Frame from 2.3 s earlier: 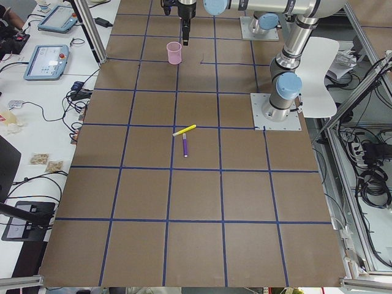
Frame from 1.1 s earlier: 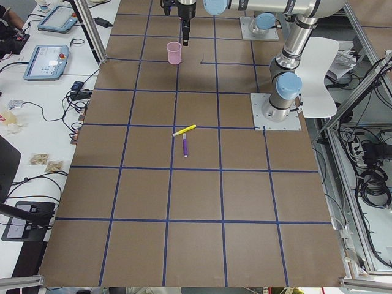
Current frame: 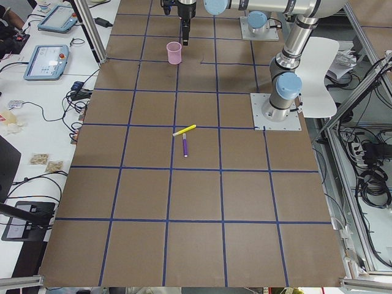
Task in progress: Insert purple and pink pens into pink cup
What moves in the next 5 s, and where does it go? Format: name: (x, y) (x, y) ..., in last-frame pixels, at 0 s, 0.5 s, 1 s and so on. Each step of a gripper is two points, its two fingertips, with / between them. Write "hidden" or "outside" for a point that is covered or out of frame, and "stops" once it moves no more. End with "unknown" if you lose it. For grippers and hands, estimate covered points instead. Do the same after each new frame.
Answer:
pink pen: hidden hidden hidden hidden (171, 7) (168, 10) (163, 15) (161, 29) (166, 38) (171, 47) (173, 50)
right gripper: (186, 45)/(186, 39) (186, 45)/(186, 39) (186, 45)/(186, 39) (186, 45)/(186, 39) (186, 45)/(186, 39) (184, 52)/(186, 43) (181, 63)/(188, 50) (180, 87)/(193, 73) (177, 110)/(195, 98) (172, 132)/(197, 122) (172, 144)/(198, 136)
left gripper: outside outside outside outside (164, 5)/(165, 3) (161, 8)/(163, 6) (157, 13)/(159, 10) (156, 25)/(158, 23) (158, 32)/(159, 29) (162, 37)/(161, 33) outside

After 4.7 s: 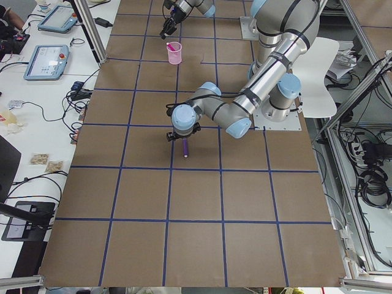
purple pen: (185, 145) hidden hidden hidden hidden hidden hidden hidden hidden (179, 47) (181, 39)
right gripper: (171, 141)/(197, 132) (172, 146)/(198, 139) (173, 150)/(198, 147) (176, 152)/(196, 150) (179, 151)/(191, 150) (181, 148)/(187, 147) (179, 140)/(185, 140) (179, 115)/(185, 114) (181, 81)/(185, 79) (183, 51)/(185, 48) (187, 39)/(188, 35)

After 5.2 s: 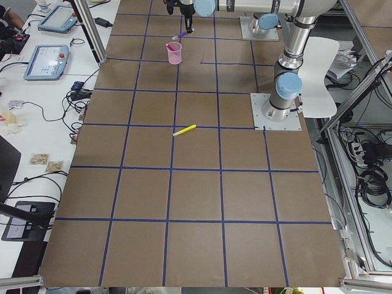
purple pen: (183, 34) (182, 32) (181, 30) hidden hidden hidden hidden (176, 48) stops
right gripper: (189, 33)/(190, 29) (186, 30)/(187, 27) (183, 26)/(185, 25) (179, 31)/(182, 29) (176, 37)/(179, 36) (174, 41)/(177, 39) (176, 39)/(178, 34) (178, 37)/(180, 30) (179, 39)/(180, 33) (178, 43)/(179, 36) (178, 47)/(178, 40)

